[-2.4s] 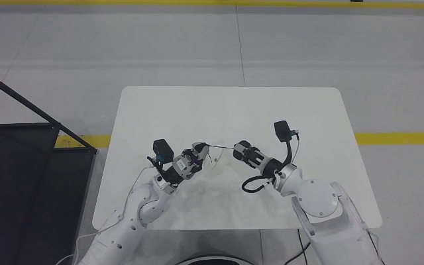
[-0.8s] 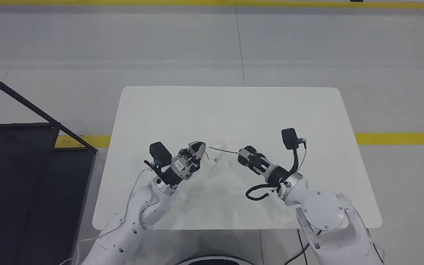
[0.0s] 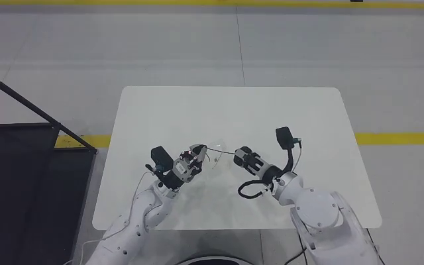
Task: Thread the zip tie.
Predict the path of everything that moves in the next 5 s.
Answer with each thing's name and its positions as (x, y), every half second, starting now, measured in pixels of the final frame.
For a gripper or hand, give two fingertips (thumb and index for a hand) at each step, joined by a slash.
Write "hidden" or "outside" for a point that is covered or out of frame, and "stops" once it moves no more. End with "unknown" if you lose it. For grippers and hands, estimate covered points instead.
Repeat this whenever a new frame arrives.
black zip tie: (222, 152) (220, 151) (218, 150) (216, 150) (214, 152) (214, 150) (214, 147) (214, 145) (214, 145) (212, 147) (211, 152)
robot's right gripper: (236, 151)/(236, 151) (234, 149)/(235, 150) (233, 147)/(233, 148) (230, 147)/(230, 147) (226, 149)/(226, 149) (226, 146)/(226, 146) (226, 144)/(226, 144) (225, 143)/(225, 143) (225, 144)/(225, 144) (224, 149)/(225, 149) (224, 152)/(224, 152)

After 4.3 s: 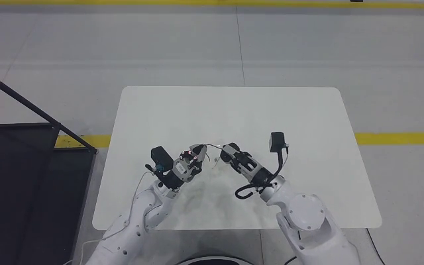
black zip tie: (212, 146) (211, 150) (212, 153) (214, 152) (214, 153) (214, 155) (213, 156) (212, 157) (209, 158) (208, 155) (210, 153)
robot's left gripper: (205, 144)/(205, 145) (202, 143)/(203, 143) (206, 146)/(206, 147) (207, 147)/(207, 148) (207, 147)/(207, 147) (208, 149)/(208, 149) (210, 152)/(210, 152) (208, 153)/(209, 153) (204, 149)/(204, 149) stops
robot's right gripper: (224, 146)/(224, 146) (226, 153)/(226, 153) (223, 150)/(223, 150) (225, 151)/(225, 151) (223, 151)/(223, 151) (225, 150)/(225, 150) (226, 151)/(226, 151) (225, 152)/(226, 152) (236, 161)/(244, 172) (240, 162)/(241, 170) (239, 170)/(237, 173)

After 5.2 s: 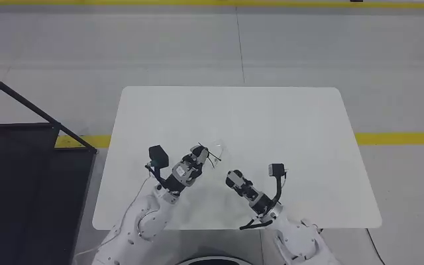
black zip tie: (210, 152) (211, 156) (212, 157) (211, 158) (211, 158) (210, 158) (210, 158) (209, 158) (209, 158) (209, 158) (206, 144)
robot's left gripper: (206, 147)/(206, 147) (208, 150)/(208, 150) (209, 151)/(209, 152) (208, 151)/(208, 151) (208, 151)/(208, 152) (208, 151)/(208, 152) (208, 152)/(208, 152) (207, 152)/(207, 152) (207, 152)/(207, 152) (207, 152)/(208, 153) (193, 150)/(211, 173)
robot's right gripper: (230, 173)/(231, 175) (215, 170)/(217, 171) (212, 168)/(213, 169) (212, 167)/(213, 167) (214, 166)/(215, 167) (214, 165)/(215, 166) (215, 166)/(215, 166) (213, 166)/(213, 166) (213, 166)/(213, 166) (213, 166)/(213, 166) (221, 163)/(221, 163)

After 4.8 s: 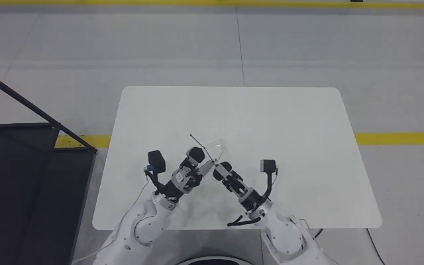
black zip tie: (211, 158) (223, 156) (224, 159) (222, 170) (220, 177) (218, 177) (216, 175) (215, 175) (215, 175) (220, 171) (227, 161)
black zip tie: (201, 144) (214, 143) (214, 146) (213, 157) (213, 164) (209, 164) (207, 164) (205, 165) (204, 168) (204, 170) (206, 166)
robot's left gripper: (198, 148)/(213, 164) (182, 150)/(190, 169) (183, 150)/(188, 165) (198, 159)/(181, 154) (211, 174)/(185, 159) (211, 172)/(196, 164) (209, 171)/(195, 163) (207, 169)/(198, 164) (202, 167)/(202, 167) (202, 171)/(201, 170) (199, 173)/(199, 173)
robot's right gripper: (217, 165)/(217, 165) (230, 161)/(230, 161) (235, 161)/(235, 161) (233, 177)/(233, 177) (229, 183)/(229, 183) (226, 180)/(226, 180) (226, 179)/(225, 179) (225, 180)/(224, 180) (224, 180)/(224, 180) (233, 168)/(233, 168) (240, 157)/(240, 157)

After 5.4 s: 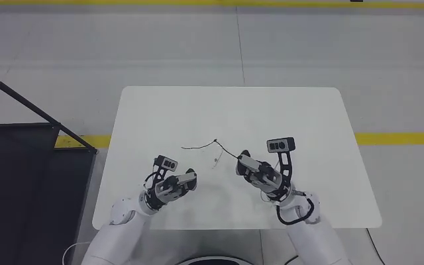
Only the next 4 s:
black zip tie: (228, 152) (221, 154) (215, 157) (208, 160) (211, 161) (214, 163) (216, 164) (218, 165) (219, 166)
black zip tie: (199, 147) (203, 148) (207, 148) (211, 149) (216, 149) (221, 149) stops
robot's left gripper: (196, 174)/(196, 174) (195, 169)/(176, 164) (183, 166)/(156, 163) (183, 164)/(157, 161) stops
robot's right gripper: (239, 156)/(239, 156) (228, 165)/(227, 165) (211, 162)/(211, 162) (211, 164)/(211, 164) (213, 170)/(214, 170) (213, 169)/(213, 169) (217, 169)/(217, 169) (213, 174)/(222, 167) (210, 173)/(217, 167)

